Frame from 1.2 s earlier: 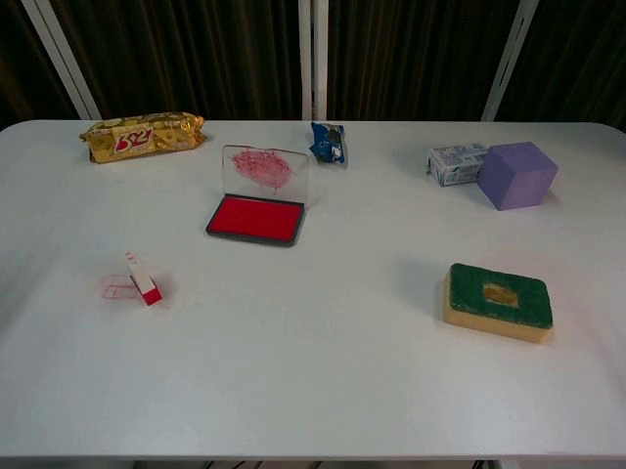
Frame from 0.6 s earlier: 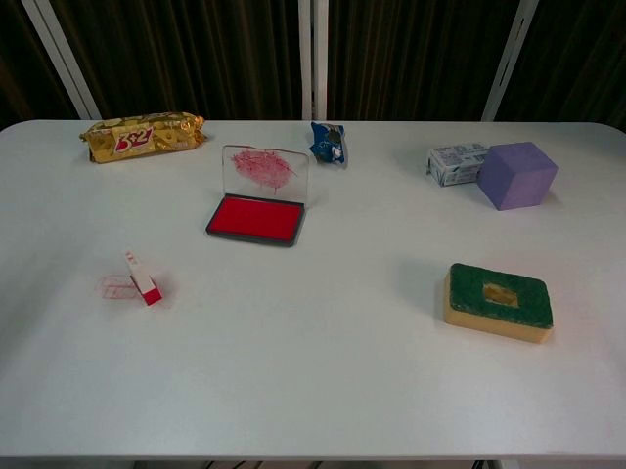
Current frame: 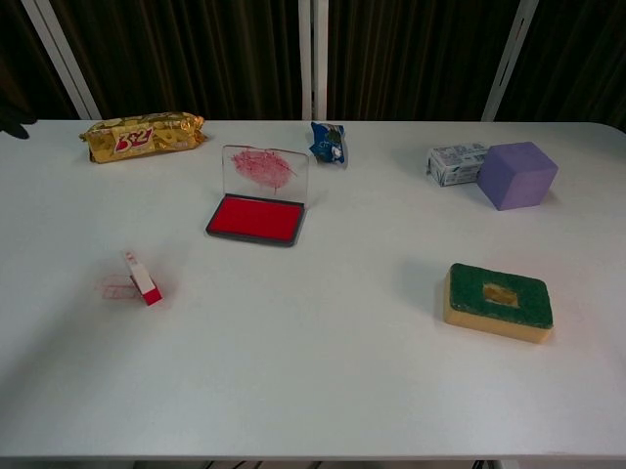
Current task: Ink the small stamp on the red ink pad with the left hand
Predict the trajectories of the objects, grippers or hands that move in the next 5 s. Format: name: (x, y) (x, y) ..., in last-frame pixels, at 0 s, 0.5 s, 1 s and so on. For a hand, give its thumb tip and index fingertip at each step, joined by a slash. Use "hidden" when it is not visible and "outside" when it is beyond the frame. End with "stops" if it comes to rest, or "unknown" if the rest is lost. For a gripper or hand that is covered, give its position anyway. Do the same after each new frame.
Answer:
small white and red stamp: (142, 277) (142, 277) (142, 277) (142, 276) (143, 274) (143, 274) (150, 258) (198, 223) (246, 199) (255, 202) (255, 198)
silver and black robot hand: (0, 210)/(27, 137) (67, 268)/(129, 193) (116, 294)/(163, 240) (134, 290)/(159, 256) (139, 282)/(148, 259) (141, 282)/(145, 261) (150, 266)/(149, 244) (201, 230)/(196, 207) (250, 204)/(244, 181) (260, 207)/(251, 185) (258, 206)/(249, 183)

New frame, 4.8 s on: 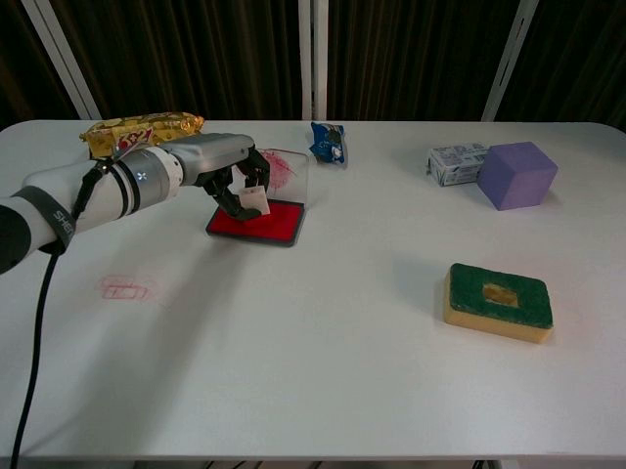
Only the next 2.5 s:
small white and red stamp: (255, 206) (253, 187) (194, 190) (108, 260) (107, 276) (118, 276)
silver and black robot hand: (260, 213)/(251, 191) (255, 194)/(246, 172) (196, 198)/(190, 173) (109, 270)/(103, 246) (108, 286)/(103, 262) (108, 284)/(115, 260)

